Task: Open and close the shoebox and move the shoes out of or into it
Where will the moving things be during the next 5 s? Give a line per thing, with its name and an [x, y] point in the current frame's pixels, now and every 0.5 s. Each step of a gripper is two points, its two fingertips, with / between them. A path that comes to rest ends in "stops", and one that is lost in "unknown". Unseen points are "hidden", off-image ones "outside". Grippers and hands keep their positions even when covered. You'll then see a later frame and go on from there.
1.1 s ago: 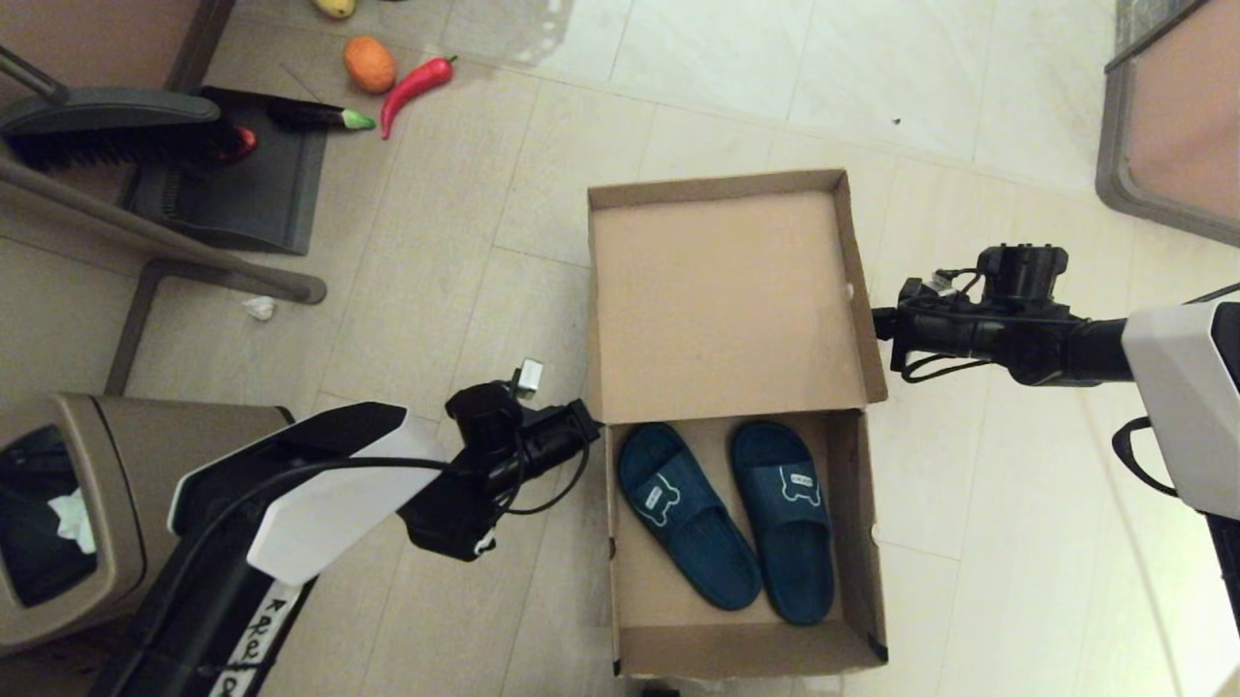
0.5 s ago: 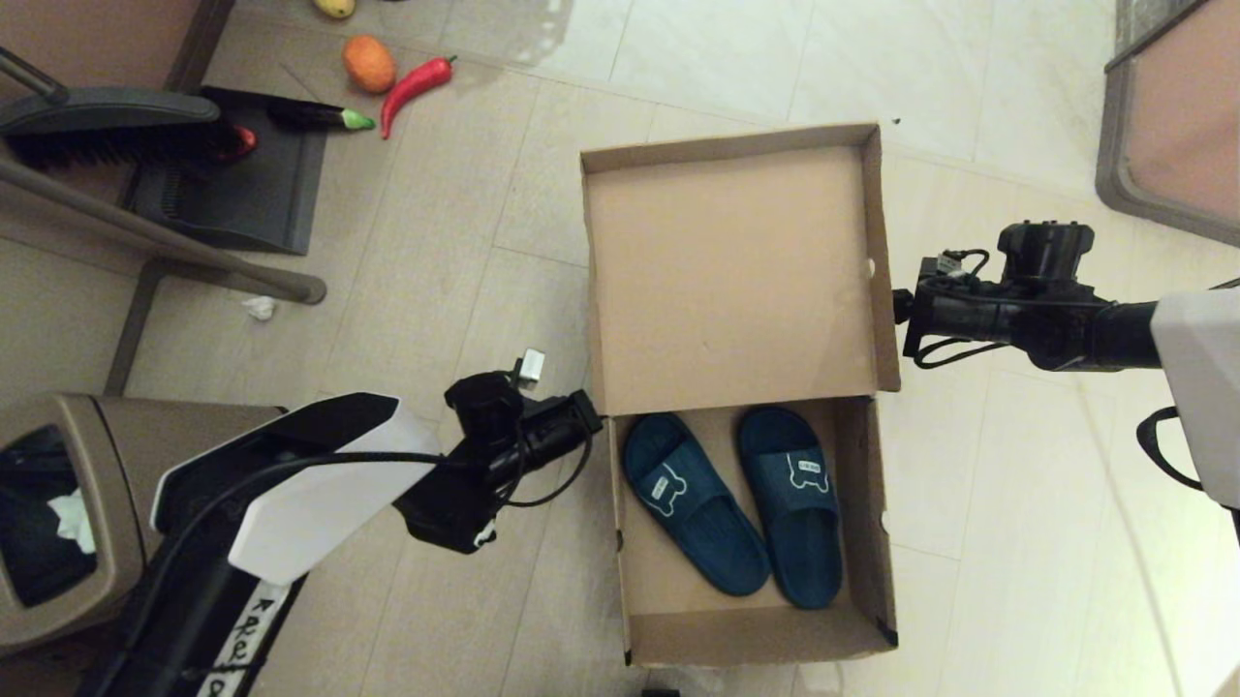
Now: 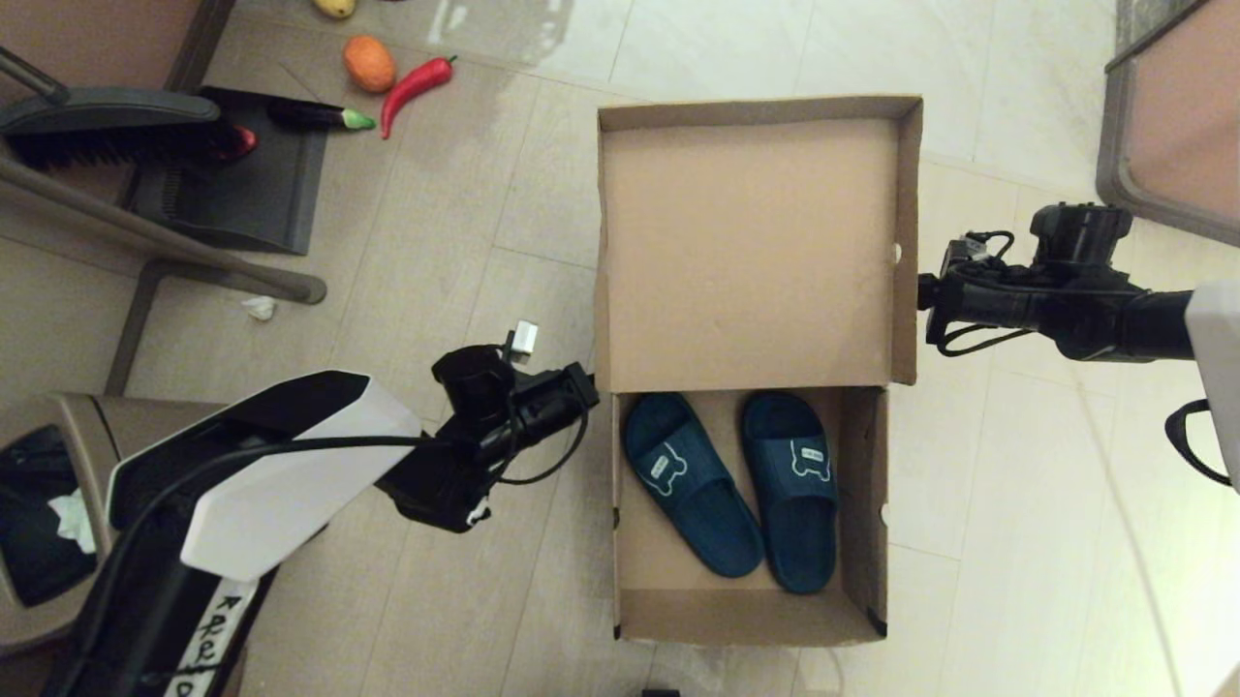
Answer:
brown cardboard shoebox: [754, 368] [759, 361] [778, 372] [797, 384] [806, 391] [820, 422] [834, 464] [827, 514] [783, 532] stops
teal slipper: [690, 484] [693, 484] [705, 494] [717, 503] [717, 503] [717, 503] [717, 503] [717, 503] hidden hidden hidden
teal slipper: [790, 488] [792, 486] [802, 497] [812, 507] [812, 507] [812, 507] [812, 507] [812, 507] hidden hidden hidden
robot's left gripper: [629, 380]/[630, 380] [630, 381]/[631, 380] [633, 384]/[634, 383] [635, 378]/[637, 378] [631, 350]/[632, 350] [649, 262]/[650, 261] [670, 229]/[672, 228] [790, 296]/[792, 295] [820, 472]/[823, 472] [655, 441]/[657, 441] [382, 487]/[384, 486]
robot's right gripper: [871, 278]/[871, 280] [882, 265]/[881, 267] [892, 236]/[891, 239] [912, 210]/[911, 213] [959, 196]/[958, 199] [994, 221]/[992, 225] [1023, 274]/[1022, 278] [1084, 325]/[1082, 330] [1085, 331]/[1082, 335] [1091, 353]/[1089, 355] [1081, 492]/[1080, 493]

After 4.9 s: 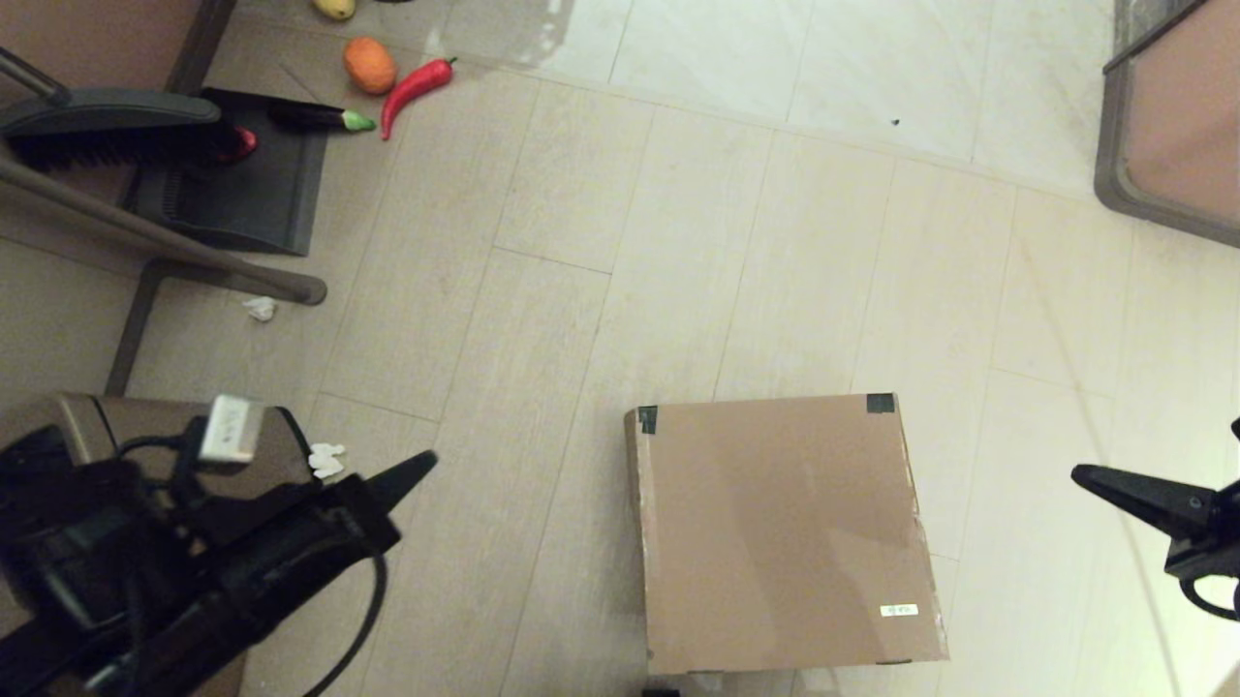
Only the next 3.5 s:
robot's left gripper: [425, 475]/[427, 475] [237, 580]/[240, 580] outside outside stops
robot's right gripper: [1083, 468]/[1081, 470] [1124, 521]/[1122, 522] [1168, 536]/[1166, 537] [1175, 539]/[1173, 540] [1156, 566]/[1156, 568] [1139, 687]/[1143, 686] outside outside

